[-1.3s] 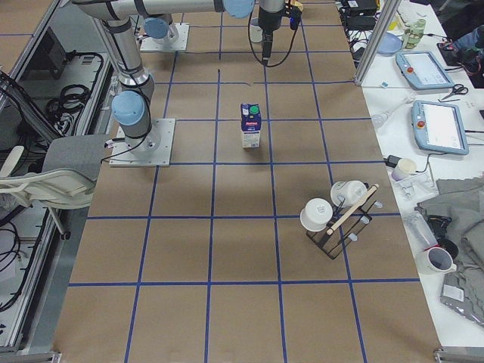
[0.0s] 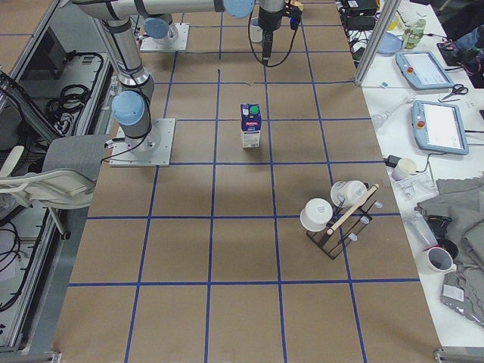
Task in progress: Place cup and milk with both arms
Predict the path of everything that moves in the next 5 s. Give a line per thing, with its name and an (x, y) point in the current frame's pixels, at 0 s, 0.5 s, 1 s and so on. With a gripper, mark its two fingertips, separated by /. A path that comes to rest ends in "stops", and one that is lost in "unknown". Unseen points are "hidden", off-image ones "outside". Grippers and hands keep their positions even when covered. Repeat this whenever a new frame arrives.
blue and white milk carton: (251, 126) (251, 126) (251, 126) (251, 126) (251, 126) (251, 126) (251, 126) (251, 126) (253, 124) (257, 120) (258, 102)
white cup: (257, 33) (257, 33) (257, 33) (257, 33) hidden hidden (260, 30) (263, 30) (265, 30) hidden (265, 70)
right gripper: (265, 65)/(265, 60) (265, 65)/(265, 60) (265, 65)/(265, 60) (265, 70)/(265, 65) (264, 92)/(264, 86) (258, 111)/(258, 104) (254, 117)/(254, 110) (252, 116)/(252, 110) (254, 113)/(254, 107) (258, 108)/(258, 102) (259, 89)/(259, 84)
left gripper: outside outside outside outside (258, 29)/(258, 26) (258, 27)/(258, 24) (260, 25)/(260, 22) (263, 26)/(263, 22) (264, 32)/(264, 29) (261, 44)/(261, 41) (263, 60)/(263, 57)

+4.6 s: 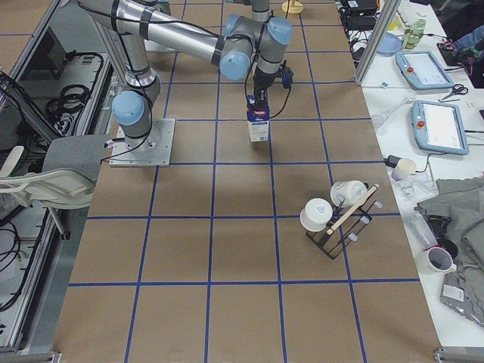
blue and white milk carton: (258, 119) (258, 98) (258, 83) (258, 77) stops
right gripper: (259, 107)/(259, 101) (259, 85)/(259, 80) (259, 69)/(259, 65) (259, 64)/(259, 59) (259, 62)/(259, 57) (259, 60)/(259, 55) (259, 58)/(259, 53) (260, 57)/(260, 51) (264, 59)/(264, 53) (268, 61)/(268, 56) (271, 63)/(271, 57)
left gripper: (261, 47)/(261, 44) (264, 63)/(264, 60) (264, 54)/(264, 50) outside outside outside outside outside outside outside outside

